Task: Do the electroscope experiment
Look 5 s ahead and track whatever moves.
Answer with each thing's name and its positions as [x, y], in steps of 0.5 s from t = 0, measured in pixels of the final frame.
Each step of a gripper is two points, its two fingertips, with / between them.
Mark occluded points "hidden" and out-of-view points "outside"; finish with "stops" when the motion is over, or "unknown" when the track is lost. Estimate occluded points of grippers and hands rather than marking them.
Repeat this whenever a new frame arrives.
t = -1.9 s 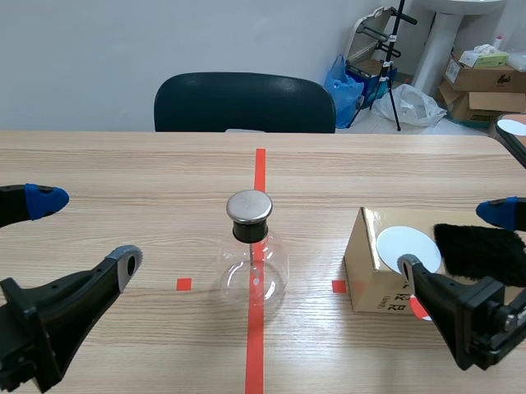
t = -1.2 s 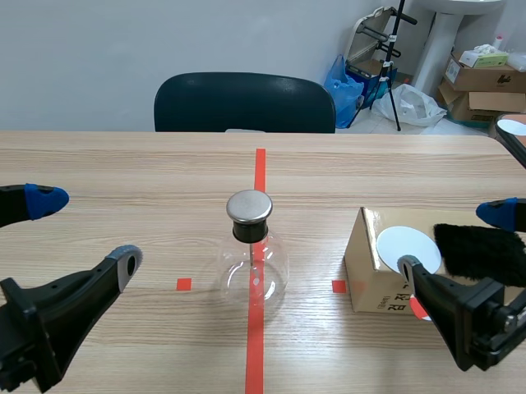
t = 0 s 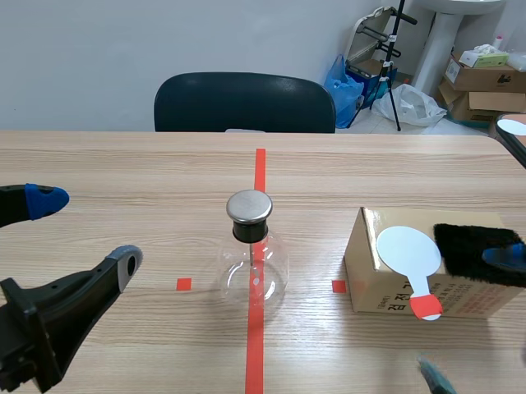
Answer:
robot's right gripper: [427, 371]/[486, 270] outside/[480, 312] [438, 391]/[474, 308] [419, 354]/[447, 284] [401, 334]/[428, 267] [405, 326]/[434, 260] [407, 322]/[432, 266] [418, 297]/[419, 295] stops

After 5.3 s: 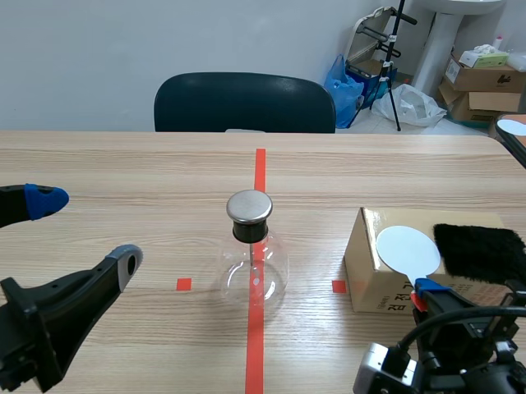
white paddle with red-taped handle: [412, 265] [412, 265] [412, 265] [412, 265] [412, 265] [414, 261] [421, 252] [398, 204] [378, 185] [365, 192] [352, 198]
robot's left gripper: [69, 201]/[135, 246] [69, 201]/[135, 246] [69, 201]/[135, 246] [69, 201]/[135, 246] [69, 201]/[135, 246] [83, 212]/[120, 240] [133, 258]/[133, 258] [168, 271]/[168, 271] [190, 277]/[190, 277] [200, 279]/[200, 279] [202, 281]/[202, 281]
robot's right gripper: [418, 295]/[419, 294] [418, 295]/[419, 294] [418, 295]/[419, 294] [418, 295]/[419, 294] [418, 295]/[419, 294] [418, 295]/[419, 294] [427, 280]/[428, 279] [413, 234]/[414, 233] [370, 209]/[371, 208] [350, 234]/[350, 234] [353, 229]/[353, 228]

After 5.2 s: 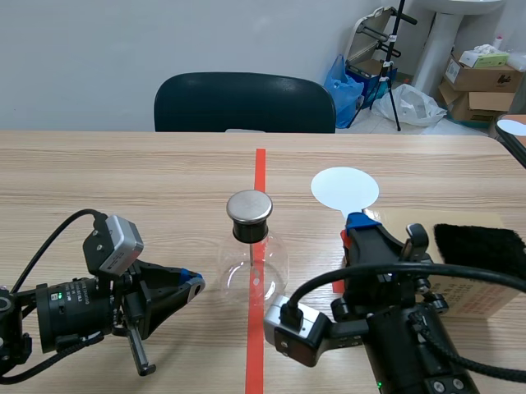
white paddle with red-taped handle: [347, 201] [348, 200] [348, 200] [348, 200] [348, 200] [348, 200] [348, 200] [338, 200] [301, 198] [263, 200] [261, 202]
robot's right gripper: [353, 229]/[353, 228] [354, 229]/[355, 228] [354, 229]/[355, 228] [354, 229]/[355, 228] [354, 229]/[355, 228] [354, 229]/[355, 228] [354, 229]/[355, 228] [346, 228]/[346, 228] [310, 225]/[311, 224] [279, 229]/[279, 229] [277, 231]/[277, 230]

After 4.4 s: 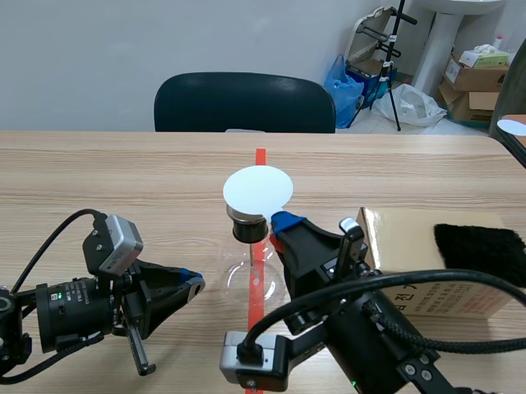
white paddle with red-taped handle: [263, 200] [261, 201] [261, 202] [282, 197] [344, 184] [389, 183] [351, 184] [280, 198] [266, 202] [257, 205] [269, 201]
robot's right gripper: [280, 229]/[280, 228] [277, 231]/[277, 230] [277, 231]/[277, 230] [285, 228]/[285, 227] [352, 210]/[352, 209] [390, 208]/[390, 207] [359, 209]/[359, 208] [296, 224]/[296, 223] [275, 233]/[275, 232] stops

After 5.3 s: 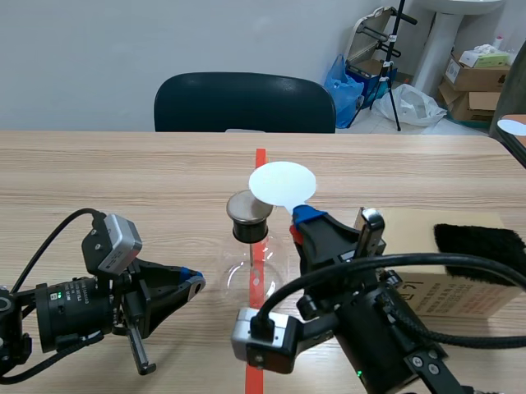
white paddle with red-taped handle: [287, 195] [343, 186] [380, 183] [381, 183] [381, 183] [381, 183] [381, 183] [381, 183] [381, 183] [382, 183] [391, 188]
robot's right gripper: [299, 222]/[299, 222] [361, 209]/[362, 208] [384, 208]/[384, 207] stops

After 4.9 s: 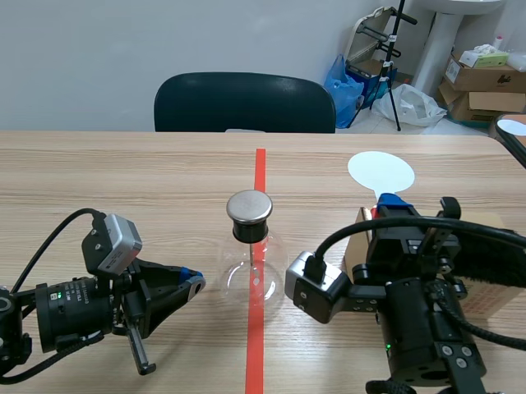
white paddle with red-taped handle: [382, 183] [428, 207] [480, 227] [514, 247] [505, 273] [481, 279] [491, 283] [485, 288] [488, 287] [488, 285] [524, 284]
robot's left gripper: [202, 280]/[202, 280] [202, 280]/[202, 280] [199, 284]/[199, 284] [99, 312]/[99, 312] [62, 324]/[62, 324] [61, 256]/outside stops
robot's right gripper: [384, 208]/[384, 208] [420, 223]/[421, 223] [496, 260]/[496, 260] outside [524, 305]/[524, 304] [498, 315]/[498, 315] [494, 318]/[495, 318] [502, 322]/[502, 322] [524, 319]/outside [521, 319]/[522, 318] [521, 319]/[522, 319]

